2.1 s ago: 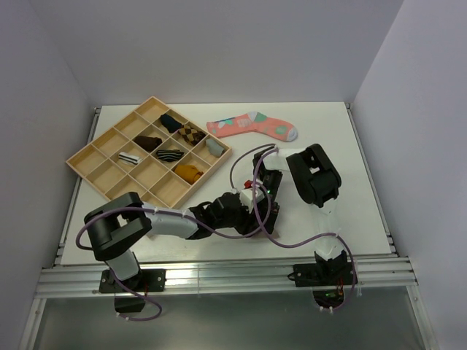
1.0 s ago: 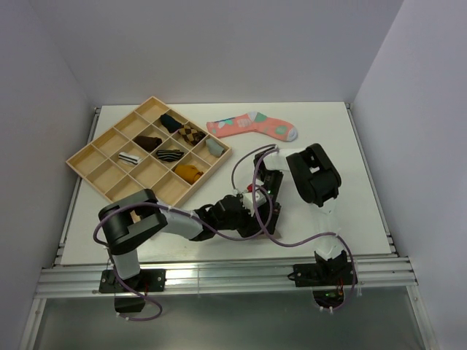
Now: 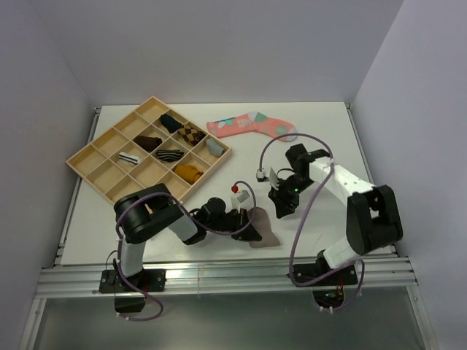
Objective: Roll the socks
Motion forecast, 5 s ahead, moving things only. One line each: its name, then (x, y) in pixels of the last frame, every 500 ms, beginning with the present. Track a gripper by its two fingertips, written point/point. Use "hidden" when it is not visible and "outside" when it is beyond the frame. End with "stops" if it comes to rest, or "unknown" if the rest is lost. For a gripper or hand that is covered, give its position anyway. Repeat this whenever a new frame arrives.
taupe sock: (262, 229) (261, 228) (260, 228) (258, 227) stops
robot's left gripper: (261, 238)/(261, 238) (260, 236)/(260, 236) (259, 234)/(259, 234) (258, 233)/(259, 232) (248, 208)/(250, 208) (218, 212)/(221, 212) (221, 215)/(230, 219) (239, 213)/(249, 221) (247, 220)/(255, 229) (255, 225)/(258, 228) (256, 227)/(256, 227)
robot's right gripper: (277, 217)/(278, 211) (278, 233)/(276, 221) (271, 246)/(267, 233) (266, 237)/(265, 234) (264, 236)/(263, 232) (262, 233)/(261, 230) (259, 226)/(259, 224) (259, 226)/(259, 225) (261, 229)/(261, 227) (261, 228)/(261, 227) (260, 224)/(261, 220)

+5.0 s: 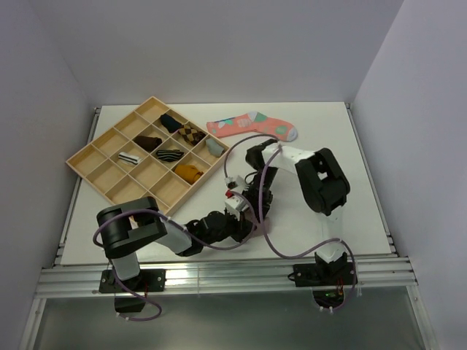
robot's left gripper: (256, 227)/(256, 227) (255, 229)/(255, 229) (255, 228)/(255, 228) (258, 229)/(258, 229) (257, 228)/(257, 228) (248, 223)/(250, 222) (233, 223)/(236, 223) (242, 217)/(249, 221) (248, 220)/(254, 226) (254, 222)/(255, 222) (258, 220)/(258, 220)
robot's right gripper: (260, 222)/(261, 217) (270, 208)/(271, 199) (269, 231)/(267, 219) (264, 237)/(261, 225) (263, 236)/(261, 229) (261, 230)/(260, 228) (261, 227)/(261, 225) (260, 225)/(260, 224) (260, 226)/(260, 224) (260, 225)/(261, 224) (260, 209)/(262, 203)

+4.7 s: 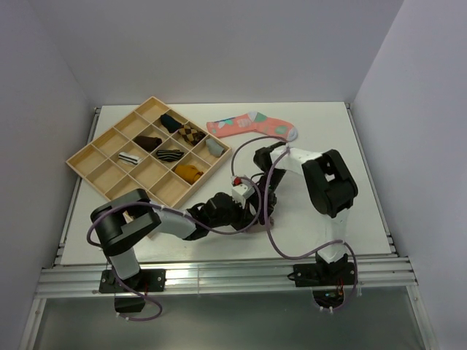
robot's left gripper: (257, 221)/(257, 221) (259, 220)/(259, 220) (262, 218)/(262, 218) (264, 219)/(264, 219) (264, 218)/(264, 218) (262, 218)/(262, 218) (261, 217)/(261, 217) (240, 213)/(243, 210) (241, 235)/(247, 226) (241, 230)/(248, 219) (251, 225)/(257, 214)
robot's right gripper: (261, 223)/(262, 219) (267, 198)/(270, 191) (282, 211)/(284, 197) (278, 228)/(277, 212) (273, 228)/(271, 213) (271, 226)/(269, 213) (270, 224)/(269, 216) (267, 224)/(267, 216) (266, 223)/(267, 215) stops

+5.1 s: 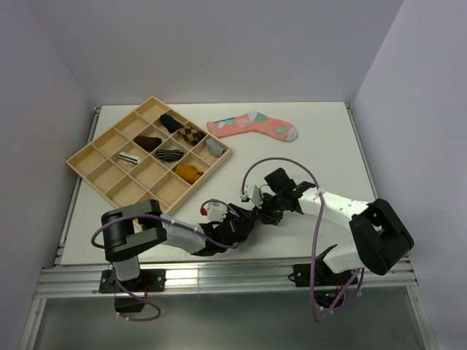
taupe sock: (257, 217) (257, 217) (258, 217) (257, 217) (248, 208) (226, 185) (205, 167) (184, 169) (163, 170) (153, 171) (152, 171)
robot's left gripper: (253, 224)/(258, 213) (254, 222)/(259, 213) (258, 221)/(261, 214) (261, 220)/(262, 215) (255, 216)/(256, 211) (243, 204)/(246, 200) (180, 158)/(183, 154) (143, 164)/(145, 159) (150, 173)/(151, 168) stops
robot's right gripper: (263, 222)/(264, 215) (263, 223)/(264, 216) (266, 225)/(267, 219) (268, 226)/(270, 217) (272, 218)/(276, 202) (289, 196)/(297, 182) (292, 194)/(301, 182) (291, 196)/(299, 183) stops

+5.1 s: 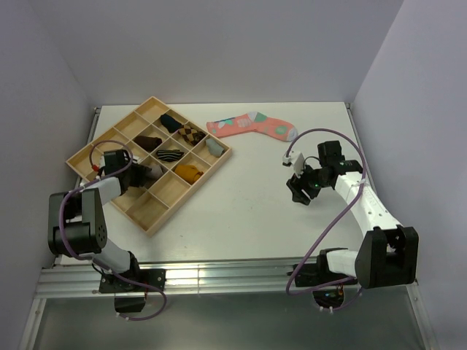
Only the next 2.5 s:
robot's left gripper: (147, 176)/(149, 170) (147, 176)/(150, 167) (145, 175)/(148, 164) (173, 143)/(181, 134) (229, 164)/(240, 162) (240, 167)/(251, 167)
robot's right gripper: (293, 199)/(301, 187) (294, 202)/(301, 190) (294, 203)/(300, 191) (295, 196)/(303, 184) (300, 185)/(316, 170) (301, 185)/(318, 169)

